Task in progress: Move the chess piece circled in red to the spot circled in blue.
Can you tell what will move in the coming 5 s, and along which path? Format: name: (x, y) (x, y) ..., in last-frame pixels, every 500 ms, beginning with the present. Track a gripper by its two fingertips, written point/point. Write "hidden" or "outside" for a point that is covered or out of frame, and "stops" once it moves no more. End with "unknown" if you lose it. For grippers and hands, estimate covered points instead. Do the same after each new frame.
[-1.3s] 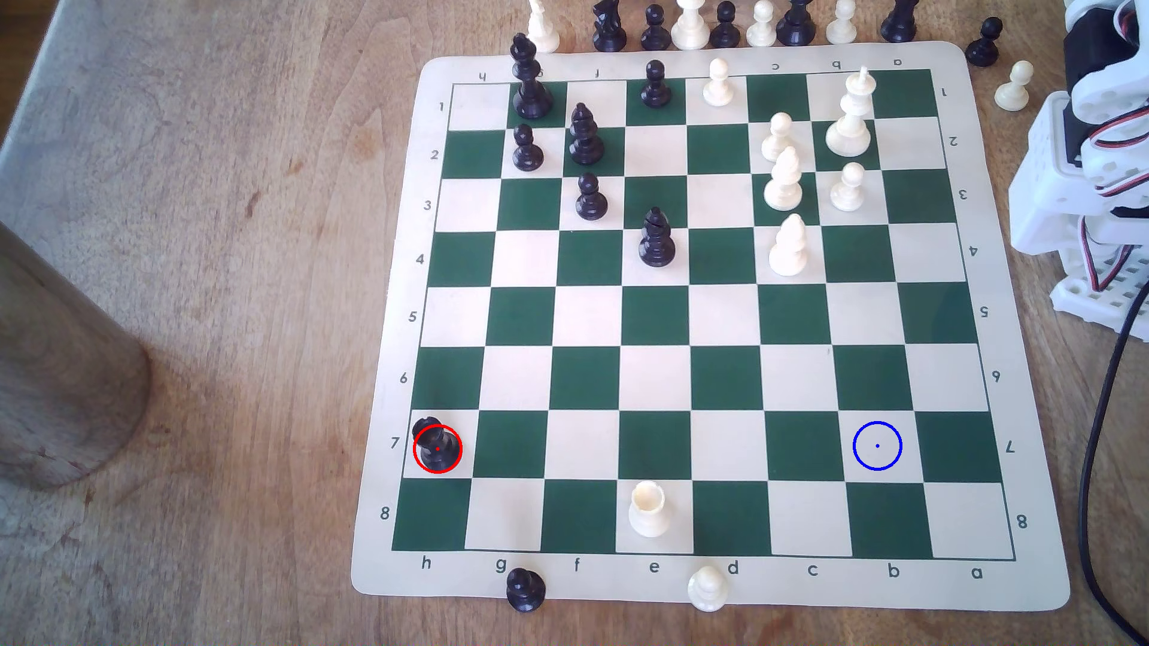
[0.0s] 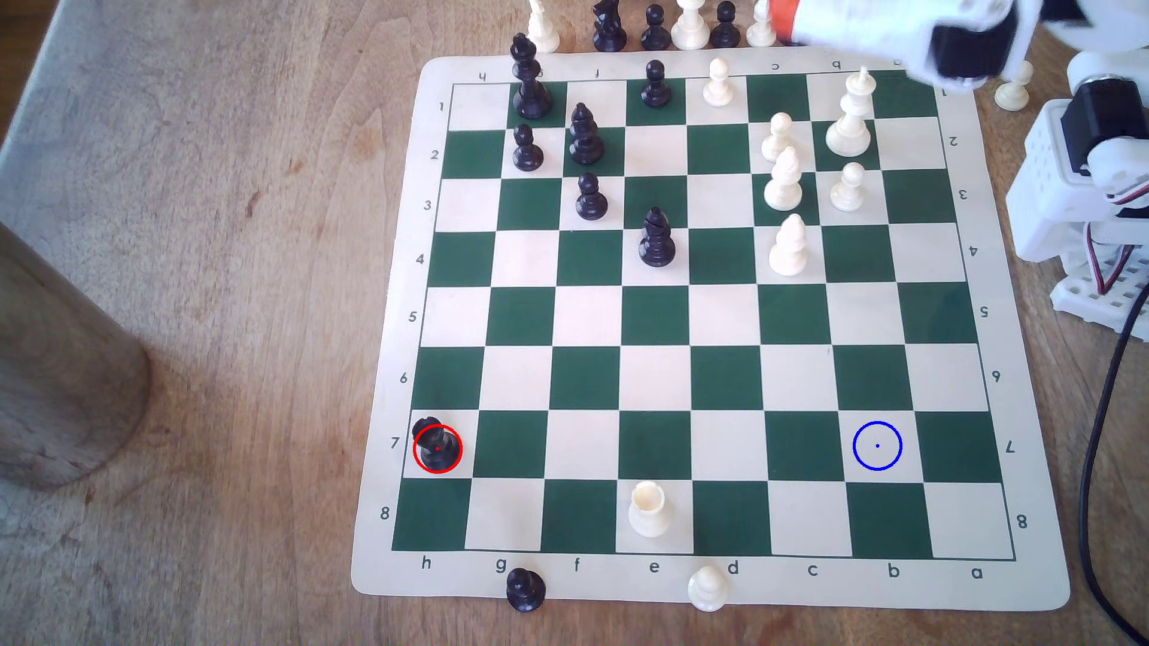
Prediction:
black chess piece: (434, 445) (434, 445) (434, 445) (434, 445) (434, 445) (434, 444) (431, 442) (433, 445) (433, 442) (450, 413) (479, 365)
gripper: (740, 18)/(740, 20) (655, 158)/(659, 171) (532, 257)/(538, 292) (473, 311)/(477, 349) (454, 378)/(459, 416) (449, 416)/(454, 453) (412, 402)/(415, 437) (423, 430)/(427, 465) (416, 431)/(421, 465) (411, 429)/(413, 444) (420, 337)/(420, 352)

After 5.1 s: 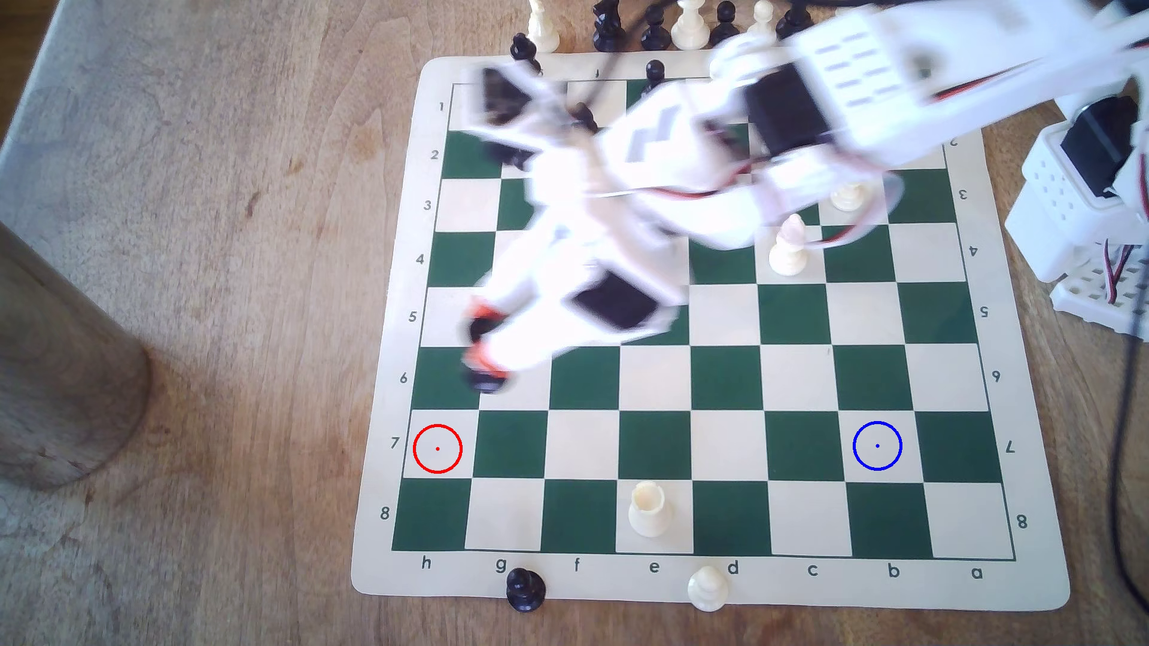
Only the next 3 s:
black chess piece: (485, 355) (622, 374) (759, 393) (832, 409) (864, 425) (878, 435) (880, 440)
gripper: (469, 335)/(471, 351) (664, 380)/(671, 396) (768, 395)/(777, 409) (829, 384)/(839, 398) (860, 412)/(871, 425) (858, 421)/(868, 434) (877, 430)/(905, 462)

